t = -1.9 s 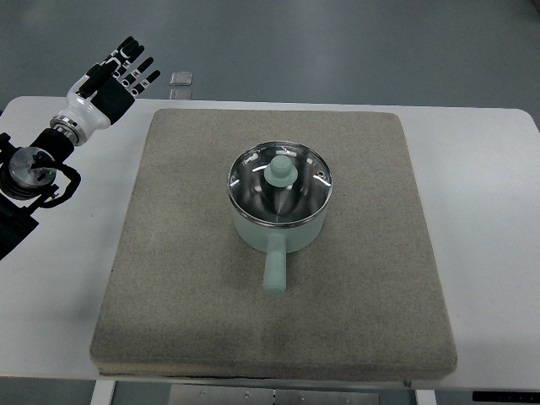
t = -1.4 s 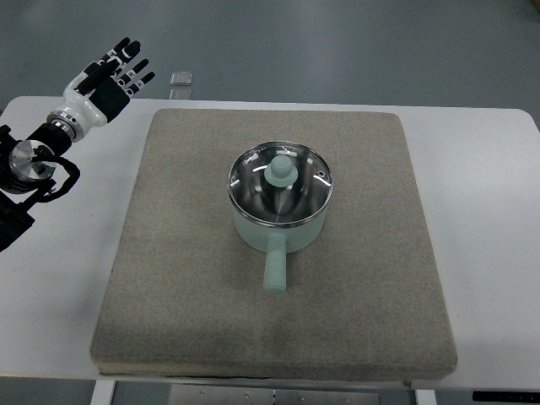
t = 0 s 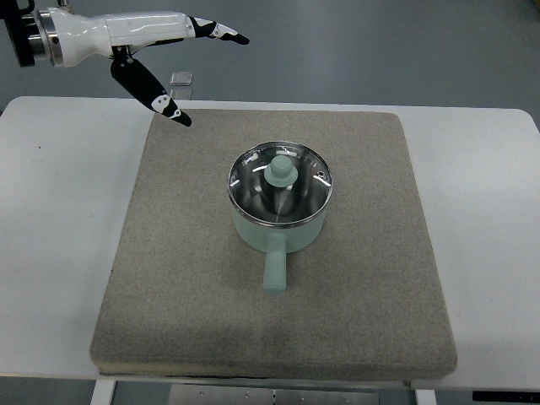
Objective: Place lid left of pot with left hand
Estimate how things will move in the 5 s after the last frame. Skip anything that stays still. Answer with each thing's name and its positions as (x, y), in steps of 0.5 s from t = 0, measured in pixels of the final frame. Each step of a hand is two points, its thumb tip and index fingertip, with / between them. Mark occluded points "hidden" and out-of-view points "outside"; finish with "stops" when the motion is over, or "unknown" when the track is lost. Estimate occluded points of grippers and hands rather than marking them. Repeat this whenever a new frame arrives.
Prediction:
black and white robot hand: (190, 124)/(248, 42) (243, 160)/(321, 114) (244, 171)/(318, 135) (248, 176)/(321, 146) (255, 179)/(323, 155) (261, 182)/(319, 164) (265, 182)/(312, 168) (268, 180)/(303, 171) (270, 179)/(299, 172) (273, 177)/(299, 172) (275, 175)/(298, 171)

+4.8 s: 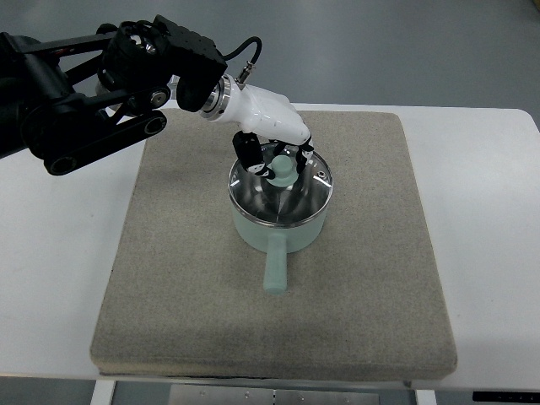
glass lid with mint green knob: (281, 183) (282, 180) (283, 179) (280, 172) (238, 170) (197, 167) (165, 167) (171, 177) (173, 181) stops
black and white robot hand: (273, 177)/(299, 172) (276, 173)/(297, 169) (277, 171)/(298, 167) (273, 166)/(295, 160) (231, 164)/(251, 156) (189, 162)/(206, 153) (157, 163)/(172, 152) (161, 173)/(185, 154) (157, 179)/(200, 140) (172, 125)/(193, 56) (157, 61)/(149, 6)

